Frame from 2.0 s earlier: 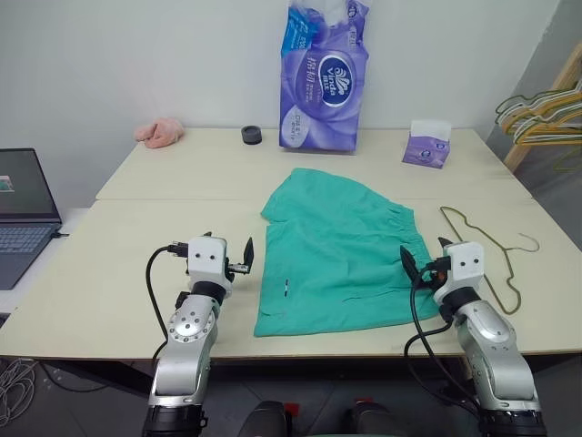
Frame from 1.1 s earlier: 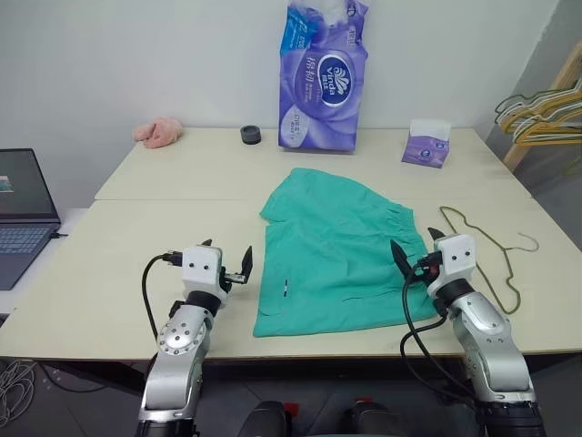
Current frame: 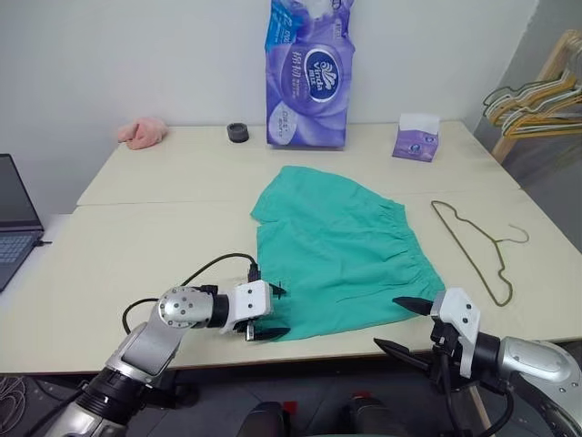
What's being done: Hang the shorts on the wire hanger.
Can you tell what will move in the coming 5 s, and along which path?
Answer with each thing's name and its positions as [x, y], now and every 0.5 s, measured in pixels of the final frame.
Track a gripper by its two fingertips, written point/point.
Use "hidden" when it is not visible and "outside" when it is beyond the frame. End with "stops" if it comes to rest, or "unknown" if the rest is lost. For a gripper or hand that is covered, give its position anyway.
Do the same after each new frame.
green shorts: [335, 259] [334, 251] [331, 249] [319, 198] [307, 147] [314, 71] [291, 226] [301, 275] [308, 283] [313, 292] [314, 293]
olive green wire hanger: [479, 248] [479, 248] [475, 248] [476, 246] [478, 244] [470, 237] [458, 235] [472, 243] stops
left gripper: [287, 292]/[291, 330] [291, 300]/[294, 304] [287, 289]/[291, 293] [254, 191]/[257, 196] [221, 92]/[223, 99] [238, 50]/[240, 56] [227, 310]/[229, 317] [227, 369]/[228, 377] [235, 379]/[237, 388] [247, 369]/[238, 404] [278, 321]/[274, 370]
right gripper: [373, 339]/[392, 300] [406, 320]/[419, 280] [405, 278]/[403, 274] [387, 194]/[386, 189] [369, 110]/[369, 104] [386, 65]/[387, 57] [345, 237]/[342, 233] [374, 315]/[371, 311] [386, 331]/[384, 327] [405, 338]/[395, 316] [434, 303]/[433, 274]

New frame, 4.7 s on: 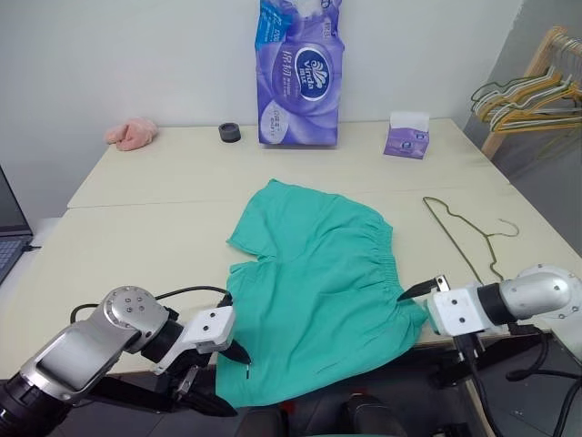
green shorts: [314, 293] [314, 293] [308, 295] [300, 299] stops
olive green wire hanger: [472, 243] [472, 243] [464, 239] [451, 233] [450, 235] [435, 230] [401, 215] [360, 205] [316, 221] [305, 229] [306, 230]
left gripper: [251, 362]/[238, 414] [296, 294]/[298, 341] [330, 249]/[340, 293] [342, 242]/[351, 287] [344, 243]/[353, 287] [327, 234]/[338, 275] [284, 211]/[299, 242] [251, 199]/[267, 222] [259, 234]/[267, 259] [266, 259]/[270, 280] [268, 268]/[271, 274]
right gripper: [418, 335]/[397, 300] [444, 281]/[457, 256] [464, 251]/[496, 230] [471, 261]/[498, 239] [473, 271]/[492, 256] [469, 260]/[473, 256] [447, 236]/[448, 231] [419, 215]/[419, 209] [383, 215]/[383, 210] [372, 220]/[373, 214] [372, 223]/[376, 214]

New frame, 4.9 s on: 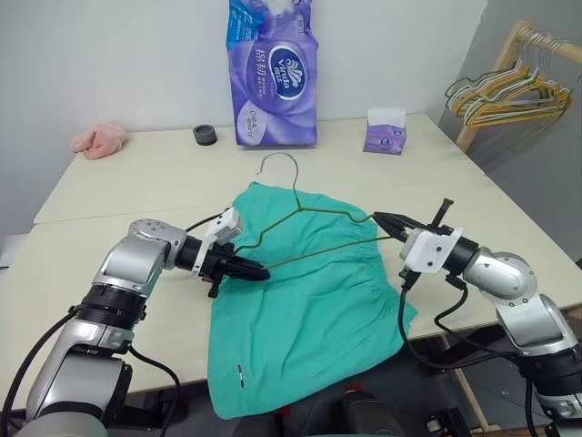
olive green wire hanger: [304, 229] [316, 234] [327, 239] [343, 251] [340, 256] [344, 254] [401, 262] [447, 268] [429, 267] [412, 266] [419, 257]
left gripper: [266, 269]/[270, 276] [272, 262]/[276, 268] [278, 255]/[281, 260] [291, 259]/[293, 264] [292, 260]/[293, 267] [304, 240]/[309, 268] [289, 245]/[294, 269] [280, 249]/[284, 269] [274, 244]/[279, 264] [267, 239]/[274, 258] [265, 235]/[272, 254]
right gripper: [372, 218]/[374, 212] [374, 243]/[383, 223] [376, 269]/[392, 233] [377, 276]/[386, 248] [379, 278]/[383, 271] [382, 283]/[385, 278] [429, 311]/[432, 305] [467, 332]/[470, 327] [456, 325]/[460, 319] [446, 317]/[450, 312] [455, 309]/[458, 303]

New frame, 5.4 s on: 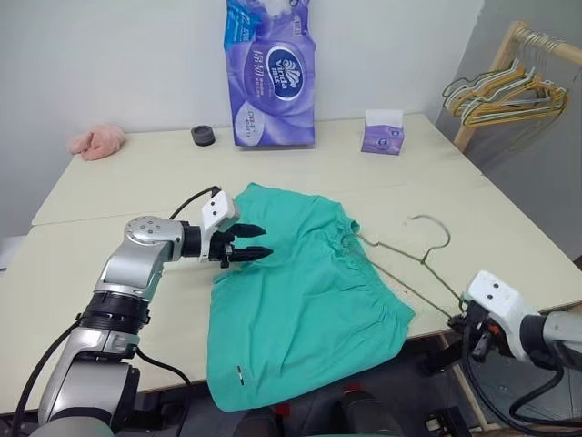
olive green wire hanger: [412, 270] [427, 256] [406, 270] [426, 250] [413, 266] [410, 255] [410, 250] [438, 260] [449, 268] [433, 263] [413, 259]
right gripper: [447, 323]/[450, 318] [454, 312]/[457, 307] [438, 324]/[442, 319] [449, 309]/[453, 303] [441, 323]/[445, 318] [439, 310]/[443, 305] [440, 305]/[444, 300] [457, 323]/[461, 318] [466, 332]/[469, 327] [452, 326]/[456, 320] [436, 318]/[440, 312]

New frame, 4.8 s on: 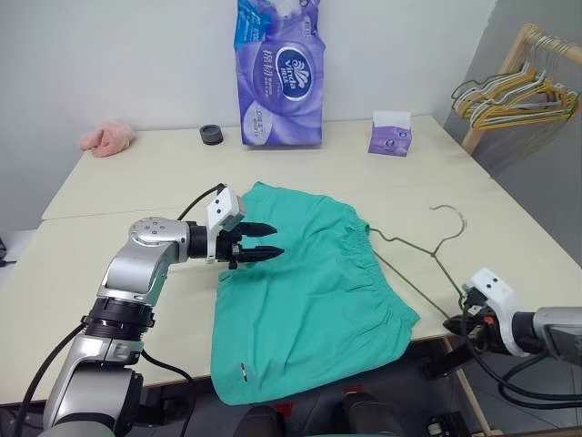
green shorts: [305, 294] [302, 295] [300, 288] [292, 292] [285, 296] [281, 298] [282, 299] [282, 299] [281, 300] [282, 299] [290, 297]
olive green wire hanger: [421, 263] [402, 254] [379, 218] [349, 230] [325, 240] [316, 244] [317, 245] [319, 243] [318, 239] [316, 237] [307, 247]
left gripper: [277, 231]/[285, 250] [277, 230]/[285, 249] [272, 220]/[281, 239] [266, 210]/[269, 242] [269, 210]/[268, 251] [278, 232]/[278, 259] [279, 250]/[281, 255] [280, 250]/[282, 256] [279, 248]/[282, 254] [276, 247]/[279, 252] [266, 256]/[268, 261]
right gripper: [442, 324]/[446, 319] [428, 309]/[432, 303] [397, 269]/[401, 263] [377, 265]/[381, 260] [366, 266]/[368, 261] [366, 268]/[368, 263] [378, 269]/[382, 257] [391, 291]/[407, 269] [380, 298]/[399, 281] [376, 296]/[379, 292] [387, 287]/[390, 283]

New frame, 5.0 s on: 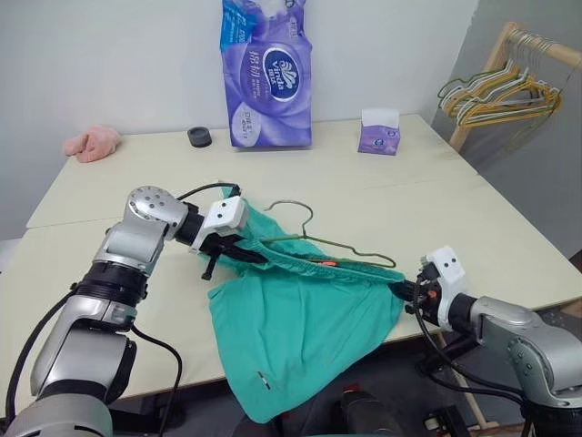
green shorts: [290, 297] [299, 294] [307, 290] [308, 290] [310, 290] [315, 293] [316, 295] [316, 294] [317, 294] [325, 293] [361, 292]
olive green wire hanger: [307, 247] [313, 247] [319, 248] [316, 250] [311, 256] [312, 255] [313, 255] [314, 255] [317, 254] [333, 250] [393, 241]
left gripper: [266, 256]/[268, 261] [271, 254]/[274, 259] [276, 251]/[279, 257] [276, 256]/[278, 262] [274, 261]/[276, 267] [278, 261]/[279, 267] [278, 261]/[280, 267] [279, 260]/[282, 266] [279, 257]/[284, 266] [266, 231]/[274, 248] [287, 210]/[296, 235]
right gripper: [387, 287]/[390, 283] [386, 275]/[389, 271] [386, 263]/[388, 259] [377, 259]/[380, 254] [369, 254]/[372, 249] [382, 284]/[390, 254] [372, 289]/[386, 255] [362, 284]/[373, 259] [363, 278]/[368, 266] [378, 276]/[381, 271] [425, 284]/[428, 280]

